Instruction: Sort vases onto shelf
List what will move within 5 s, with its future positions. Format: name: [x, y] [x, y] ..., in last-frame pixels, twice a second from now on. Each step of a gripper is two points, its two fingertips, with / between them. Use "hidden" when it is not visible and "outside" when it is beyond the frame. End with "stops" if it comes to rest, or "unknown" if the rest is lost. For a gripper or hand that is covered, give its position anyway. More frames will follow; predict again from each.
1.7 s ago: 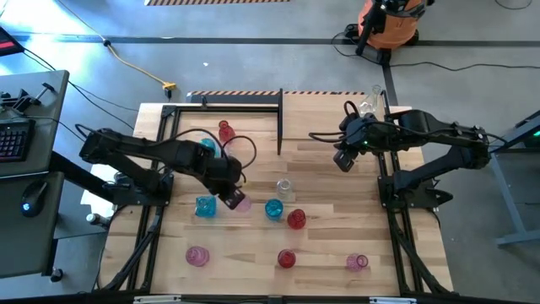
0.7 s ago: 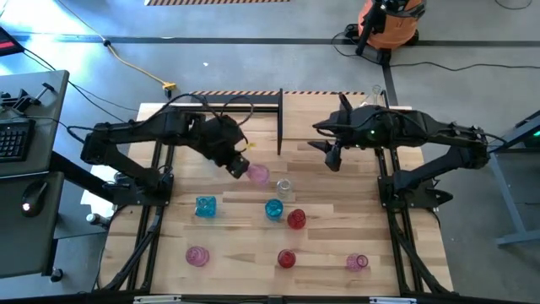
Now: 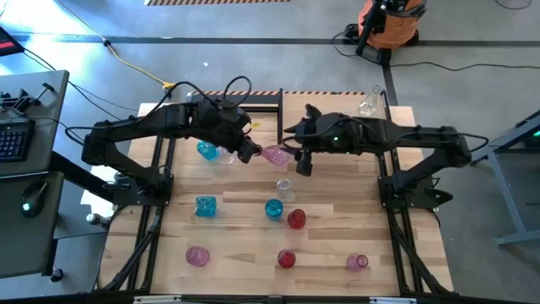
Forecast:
pink glass vase: [273, 155] [272, 153] [271, 152] [270, 150] [271, 150] [271, 149] [274, 149] [278, 143] [285, 118] [293, 97] [294, 95]
robot's left gripper: [260, 150]/[260, 150] [263, 148]/[263, 148] [263, 146]/[263, 146] [265, 144]/[266, 145] [265, 145]/[266, 145] [265, 142]/[267, 144] [265, 146]/[268, 149] [262, 142]/[264, 145] [251, 127]/[253, 131] [243, 118]/[244, 123] [239, 116]/[240, 121]
robot's right gripper: [281, 148]/[284, 133] [270, 156]/[272, 141] [264, 156]/[266, 141] [264, 154]/[266, 142] [264, 150]/[265, 145] [264, 150]/[265, 145] [267, 151]/[268, 146] [273, 140]/[275, 135] [280, 106]/[283, 102] [290, 86]/[294, 83] [290, 79]/[295, 77]

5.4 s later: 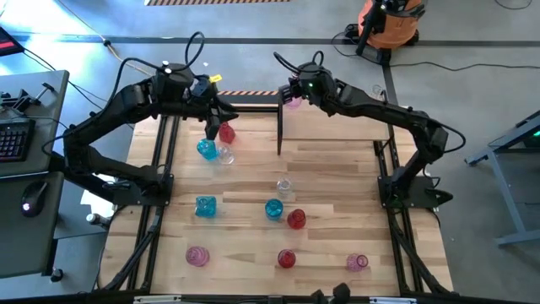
robot's left gripper: [236, 109]/[238, 114] [231, 97]/[234, 102] [229, 93]/[232, 97] stops

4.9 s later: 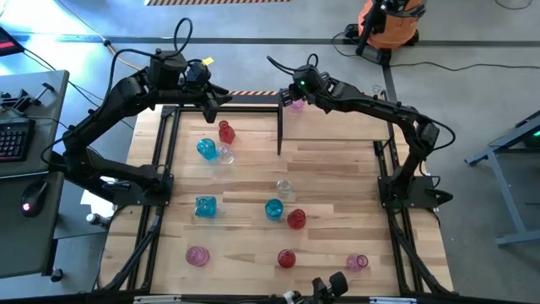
robot's right gripper: [292, 85]/[298, 82] [292, 85]/[298, 82] [291, 85]/[299, 82] [289, 83]/[299, 79] [296, 75]/[306, 71] [297, 93]/[306, 90] [296, 135]/[305, 131] [298, 167]/[306, 161] [298, 189]/[306, 181] [301, 204]/[308, 194] [301, 213]/[307, 204]

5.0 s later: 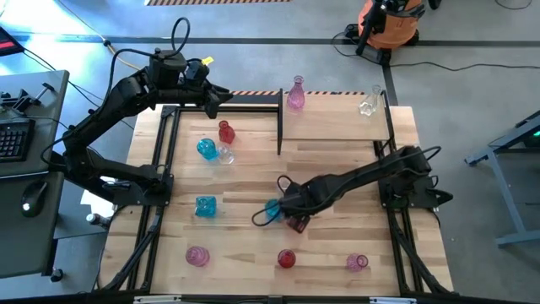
red glass vase: [296, 219] [297, 219] [298, 219] [300, 213] [304, 200] [309, 184] [314, 163] [317, 140] [320, 117] [322, 99] [322, 98]
robot's right gripper: [301, 213]/[307, 204] [299, 216]/[306, 207] [304, 213]/[304, 212] [306, 208]/[306, 208] [306, 198]/[306, 198] [313, 179]/[313, 179] [319, 160]/[319, 160] [322, 141]/[322, 141] [326, 112]/[326, 112] [329, 98]/[329, 98] [329, 97]/[329, 97]

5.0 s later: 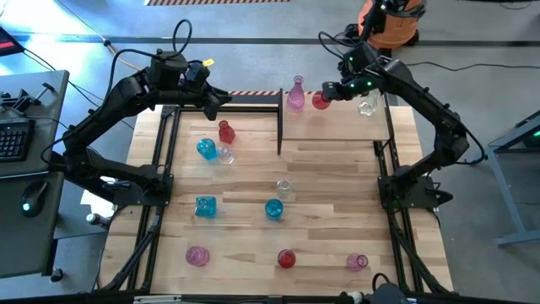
orange vacuum cleaner: [389, 25] [397, 27] [435, 36] [471, 43] [487, 45] [488, 44] [494, 40] [495, 39] [495, 38] [496, 37] [499, 34]

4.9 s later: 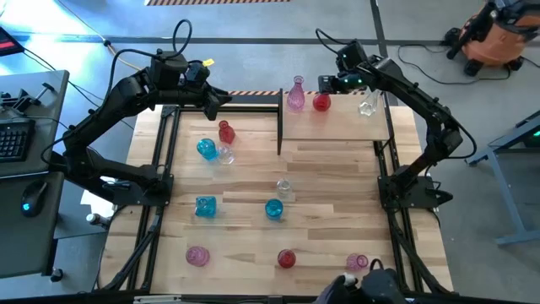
orange vacuum cleaner: [497, 35] [506, 31] stops
robot's left gripper: [229, 94]/[232, 98] [229, 94]/[232, 98] [229, 94]/[232, 98] [229, 94]/[232, 98] [234, 82]/[237, 86] [242, 95]/[246, 98] [241, 130]/[244, 133] [212, 148]/[216, 152] [205, 161]/[209, 165] [199, 174]/[204, 178] [198, 182]/[202, 187]
robot's right gripper: [326, 88]/[331, 88] [328, 83]/[333, 83] [320, 91]/[324, 90] [308, 108]/[312, 106] [300, 126]/[303, 123] [296, 141]/[299, 137] [295, 149]/[298, 145] [297, 150]/[300, 146] [298, 152]/[301, 148] [302, 158]/[304, 154] [303, 159]/[305, 154]

